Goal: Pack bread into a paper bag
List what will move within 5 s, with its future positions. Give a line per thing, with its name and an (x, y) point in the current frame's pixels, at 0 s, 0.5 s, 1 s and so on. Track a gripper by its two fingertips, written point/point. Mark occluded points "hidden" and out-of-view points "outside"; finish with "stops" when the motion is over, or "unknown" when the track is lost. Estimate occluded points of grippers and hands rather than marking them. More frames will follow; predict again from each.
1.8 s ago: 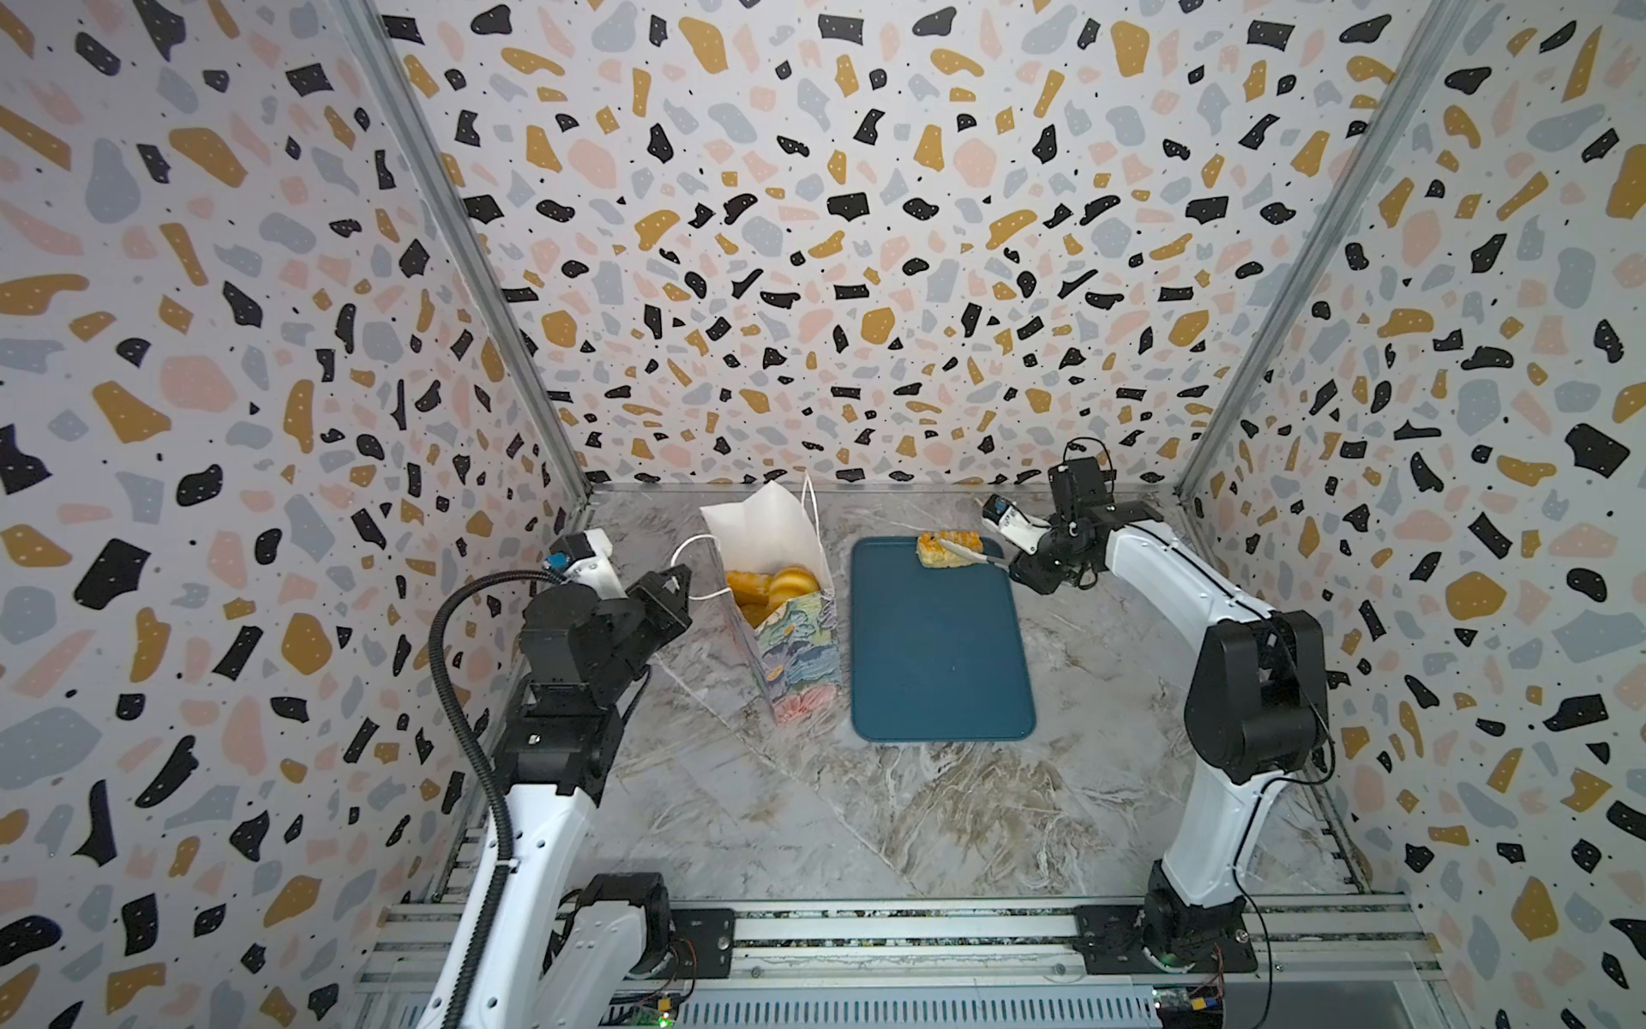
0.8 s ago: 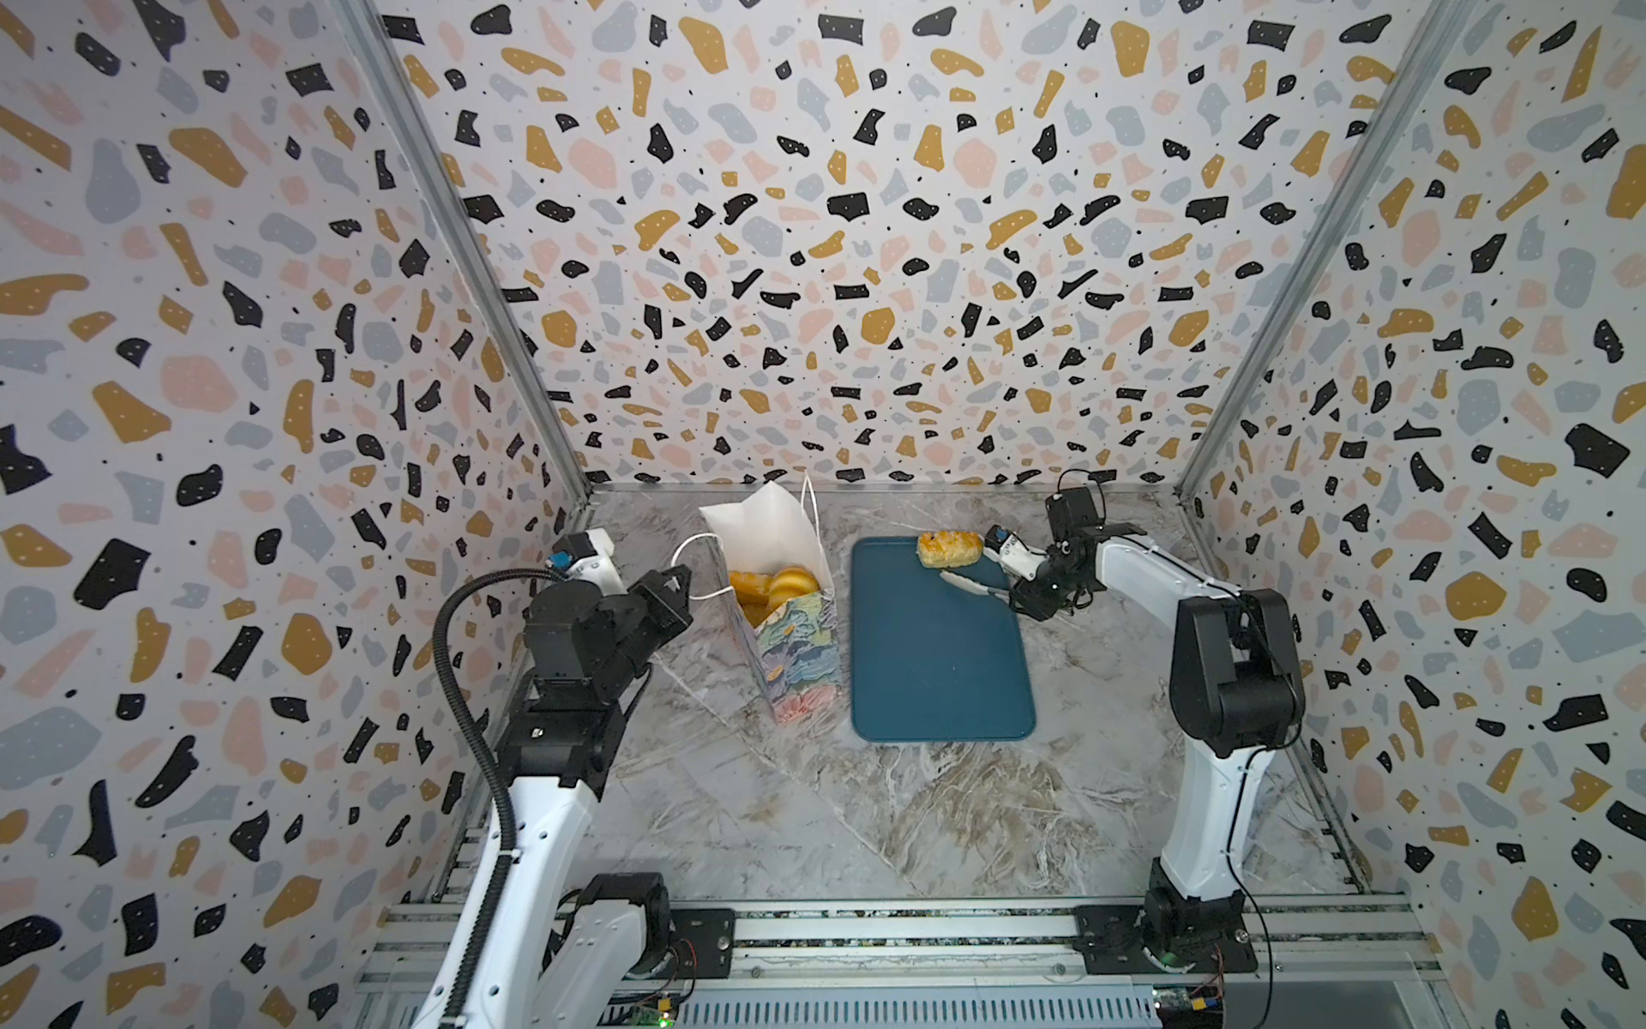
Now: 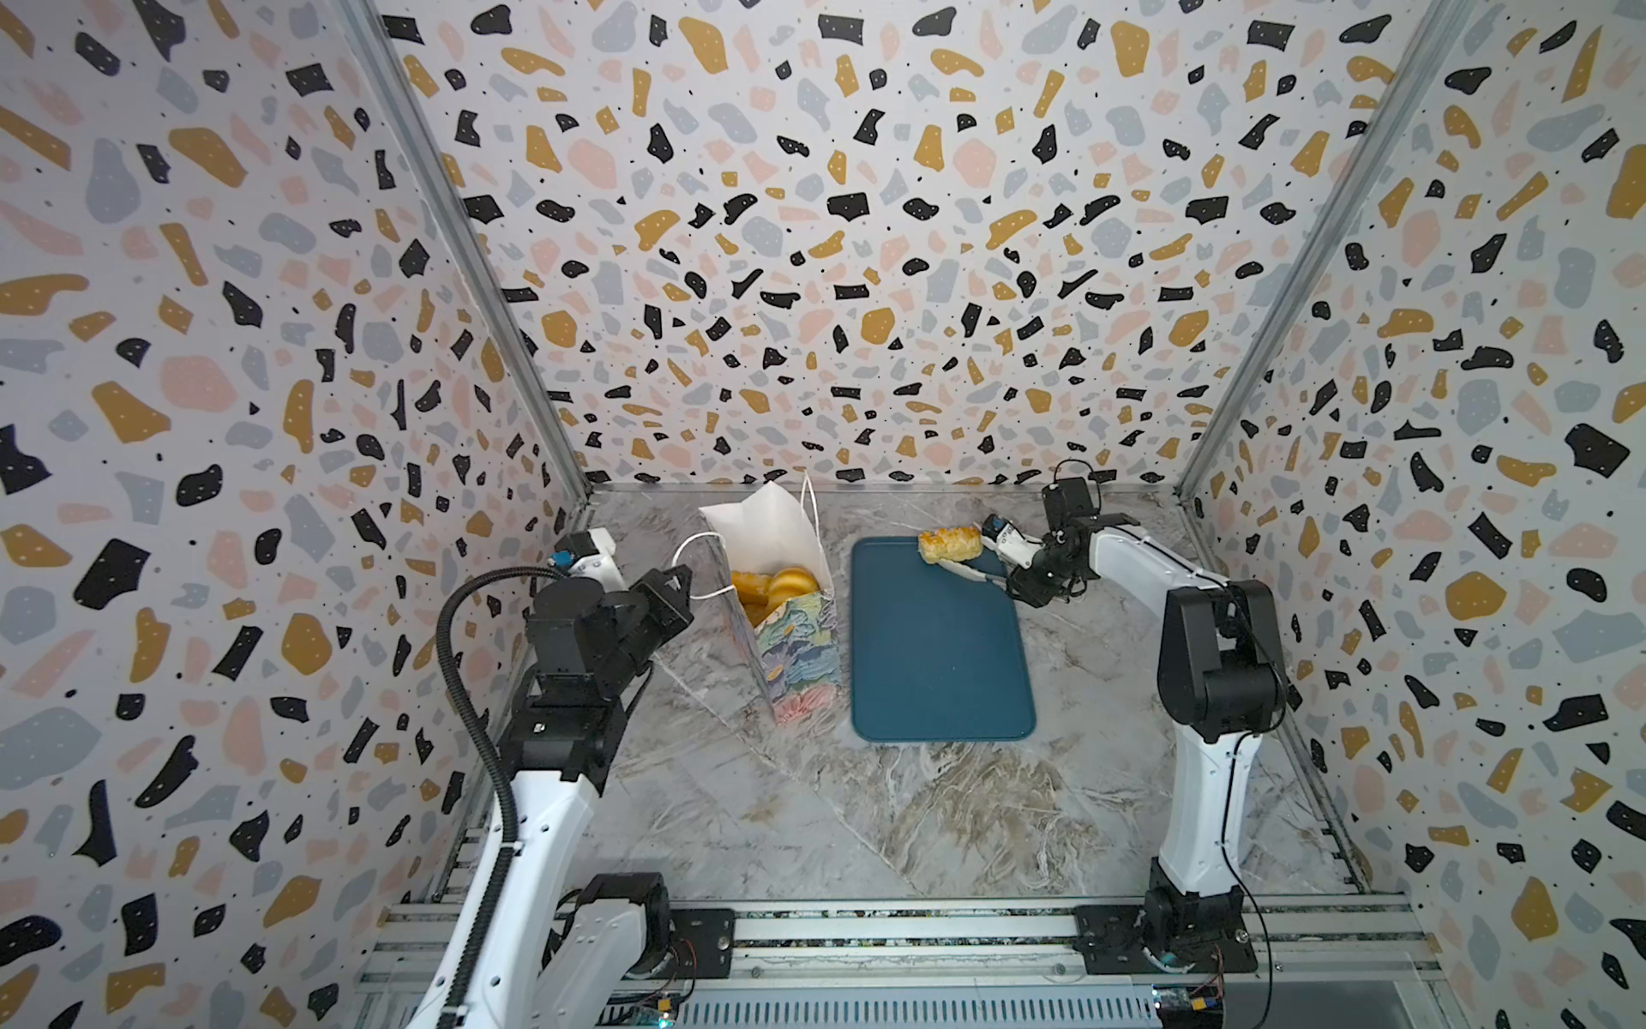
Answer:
golden bread pastry: (949, 545) (941, 548) (936, 551) (926, 556) (917, 561) (900, 534) (878, 485) (831, 469) (766, 497) (750, 527) (766, 547)
white-tipped metal tongs: (990, 569) (982, 569) (977, 579) (969, 590) (960, 600) (947, 581) (930, 543) (888, 529) (830, 553) (812, 576) (819, 589)
right gripper: (1006, 584)/(1016, 571) (998, 587)/(1008, 574) (990, 597)/(1003, 584) (983, 614)/(997, 602) (975, 631)/(990, 620) (963, 618)/(979, 608) (948, 584)/(965, 574) (915, 574)/(932, 562) (870, 596)/(882, 583) (850, 615)/(861, 602) (847, 623)/(859, 611)

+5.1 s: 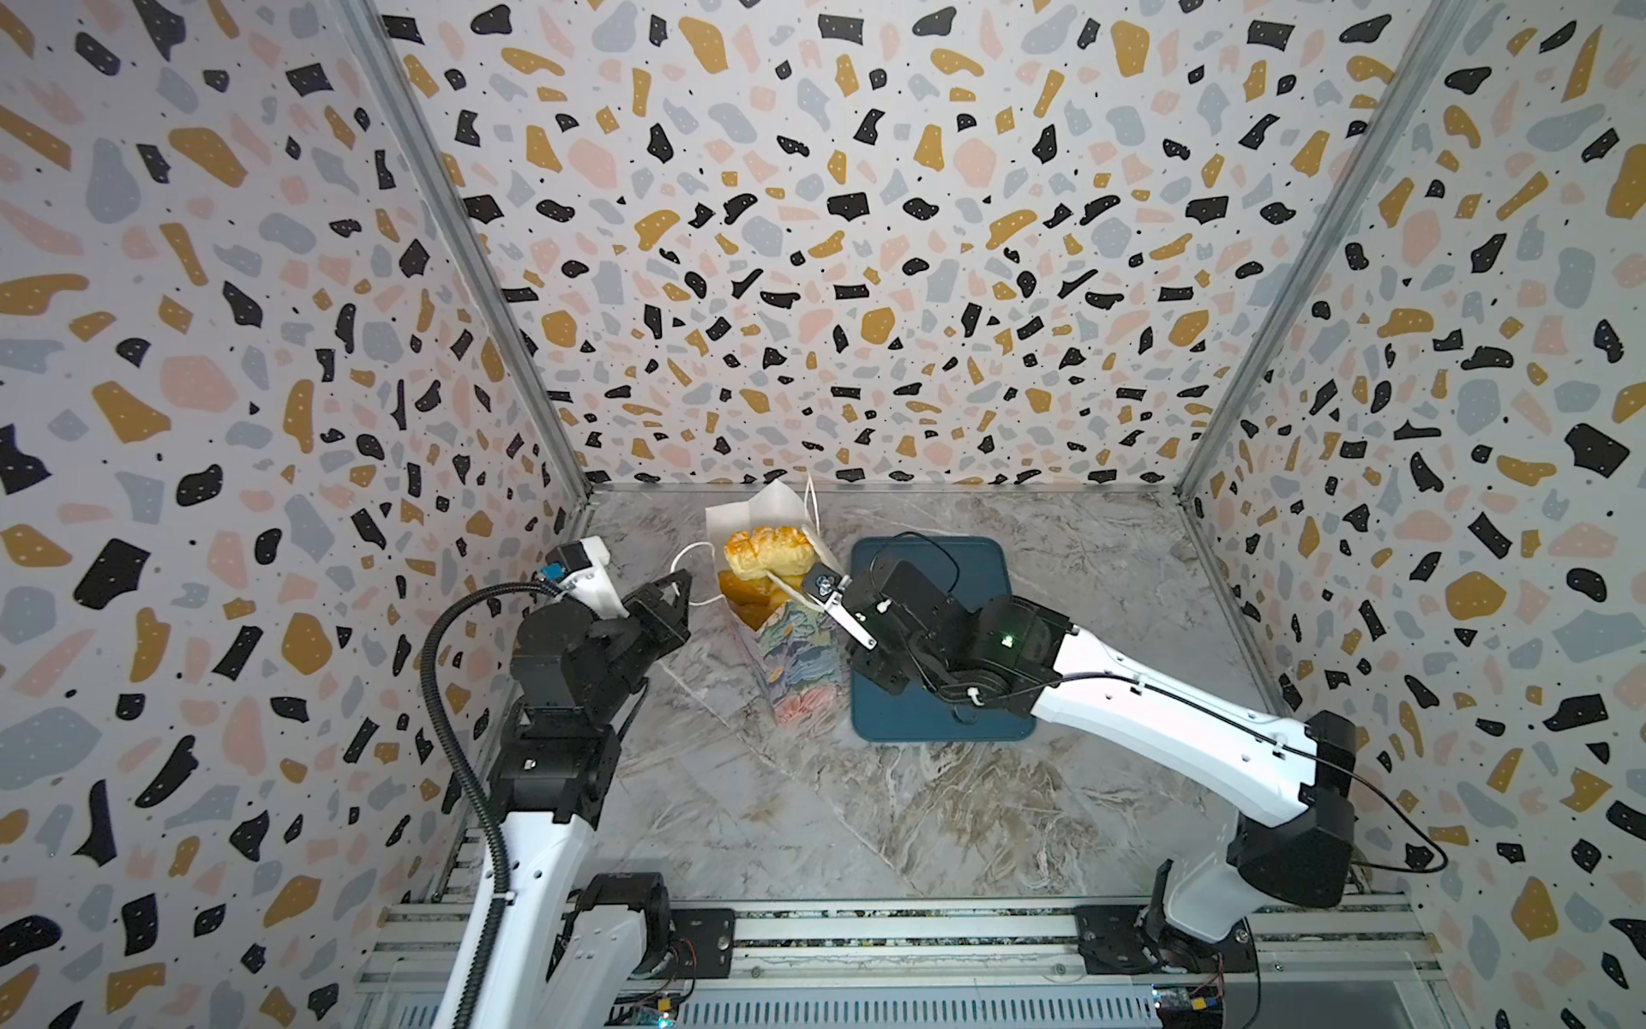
golden bread pastry: (769, 551) (761, 580) (754, 610) stops
white-tipped metal tongs: (820, 592) (827, 581) (833, 571) (908, 537) (959, 531) (999, 533) (1044, 533) (1077, 541) (1101, 548) (1119, 563) (1107, 586)
left gripper: (684, 574)/(689, 584) (683, 574)/(688, 584) (682, 574)/(687, 584) (682, 572)/(687, 582) (682, 548)/(691, 567) (650, 533)/(670, 567) (597, 535)/(630, 581) (571, 622)/(626, 663) (575, 667)/(644, 707) (590, 661)/(659, 697) (598, 658)/(664, 697)
right gripper: (846, 625)/(859, 612) (855, 621)/(868, 607) (864, 617)/(877, 602) (925, 583)/(945, 571) (966, 575)/(988, 566) (1000, 577)/(1025, 570) (1039, 579)/(1067, 574) (1066, 586)/(1097, 584) (1087, 586)/(1117, 586) (1101, 594)/(1130, 597) (1092, 605)/(1121, 608)

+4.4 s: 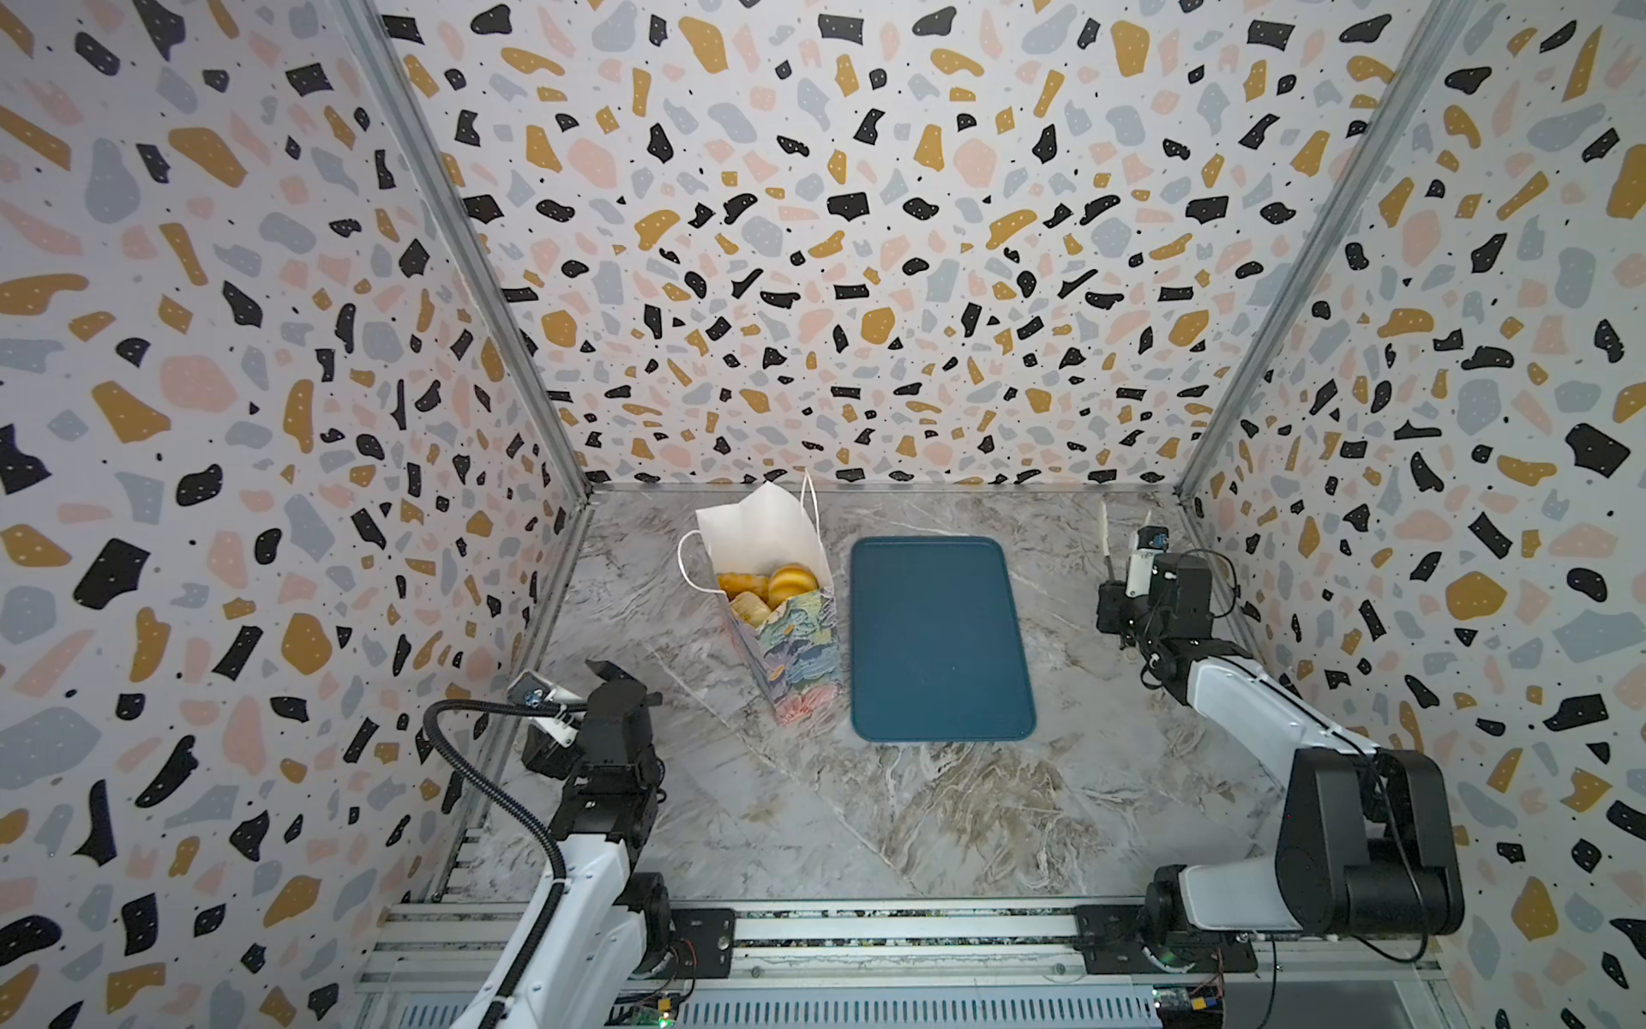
white-tipped metal tongs: (1121, 558) (1108, 584) (1103, 592) (1096, 599) stops
left gripper: (589, 661)/(658, 697) (597, 659)/(664, 697) (602, 653)/(664, 695) (602, 653)/(664, 695) (602, 652)/(664, 695) (602, 651)/(664, 695) (613, 646)/(668, 689) (640, 635)/(679, 674) (643, 633)/(682, 674) (656, 634)/(690, 678) (666, 635)/(697, 682)
right gripper: (1103, 592)/(1132, 594) (1093, 605)/(1121, 607) (1088, 607)/(1119, 610) (1078, 605)/(1124, 610) (1079, 607)/(1127, 611) (1080, 608)/(1130, 612) (1085, 611)/(1135, 617) (1096, 615)/(1144, 628) (1101, 630)/(1150, 641) (1091, 629)/(1142, 636) (1081, 628)/(1136, 633)

